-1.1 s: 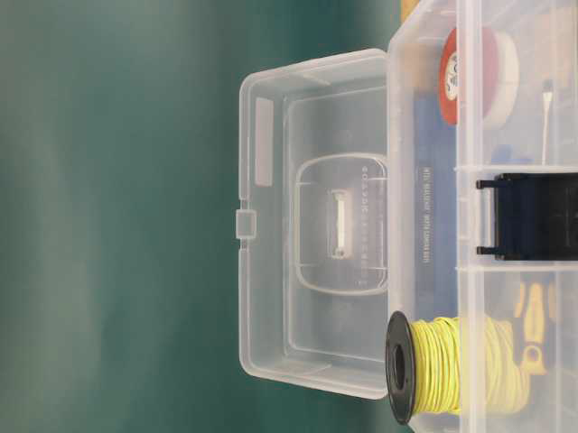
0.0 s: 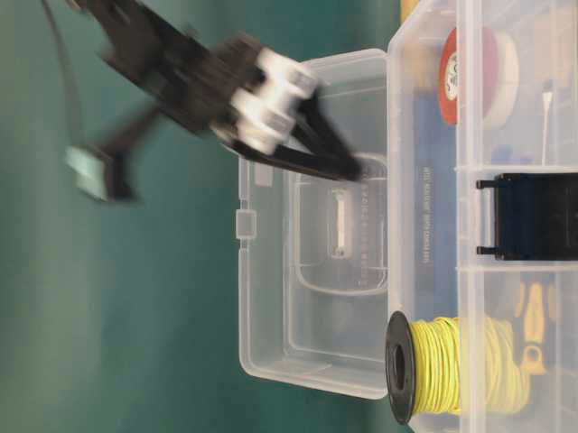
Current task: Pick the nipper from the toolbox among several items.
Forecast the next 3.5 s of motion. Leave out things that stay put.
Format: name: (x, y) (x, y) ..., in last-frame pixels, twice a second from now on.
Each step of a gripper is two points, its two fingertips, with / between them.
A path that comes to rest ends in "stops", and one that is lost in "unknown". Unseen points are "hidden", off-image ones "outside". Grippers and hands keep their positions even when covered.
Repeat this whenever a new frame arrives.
blue-handled nipper pliers: (513, 216) (513, 216) (452, 212) (374, 207) (310, 203) hidden hidden hidden
black robot gripper: (358, 176)/(362, 170) (473, 203)/(493, 198) (437, 200)/(457, 194) (359, 187)/(373, 182) (294, 177)/(304, 172) outside outside (475, 140)/(545, 99)

